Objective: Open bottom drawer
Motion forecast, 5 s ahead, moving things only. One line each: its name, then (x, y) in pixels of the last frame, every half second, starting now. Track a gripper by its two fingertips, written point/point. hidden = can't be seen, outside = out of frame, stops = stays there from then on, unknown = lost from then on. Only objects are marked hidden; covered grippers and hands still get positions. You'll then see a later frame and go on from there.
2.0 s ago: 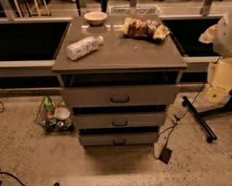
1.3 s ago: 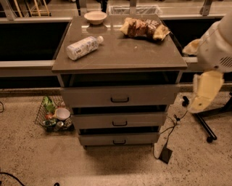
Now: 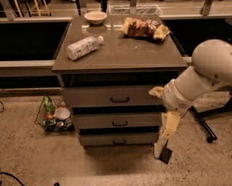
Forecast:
robot gripper with yellow fingers: (149, 93)/(162, 138) (149, 108)/(163, 149) (144, 122)/(160, 161) (143, 126)/(158, 163) (142, 130)/(157, 165) (145, 134)/(158, 166) (145, 135)/(157, 165) (145, 134)/(156, 163) (145, 133)/(154, 161) (144, 130)/(152, 158) (144, 128)/(150, 155)

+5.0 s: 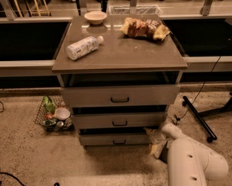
grey drawer with black handle: (119, 137) (119, 137) (119, 138) (119, 139) (119, 140) (119, 140) (119, 141) (119, 141) (119, 142) (119, 145) (120, 149)
robot gripper with yellow fingers: (144, 128)/(150, 155) (142, 130)/(146, 150) (141, 132)/(142, 145) (140, 136)/(142, 145) (141, 137)/(142, 146) (141, 137)/(143, 149) (140, 138)/(145, 157) (140, 140)/(145, 162) (139, 142)/(146, 167) (139, 146)/(143, 163) (139, 154)/(142, 162)

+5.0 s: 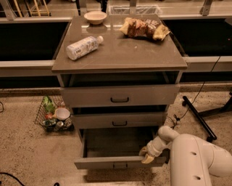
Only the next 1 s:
robot gripper with yellow fingers: (139, 154)/(142, 162) (139, 160)/(142, 168) (139, 161)/(141, 169)

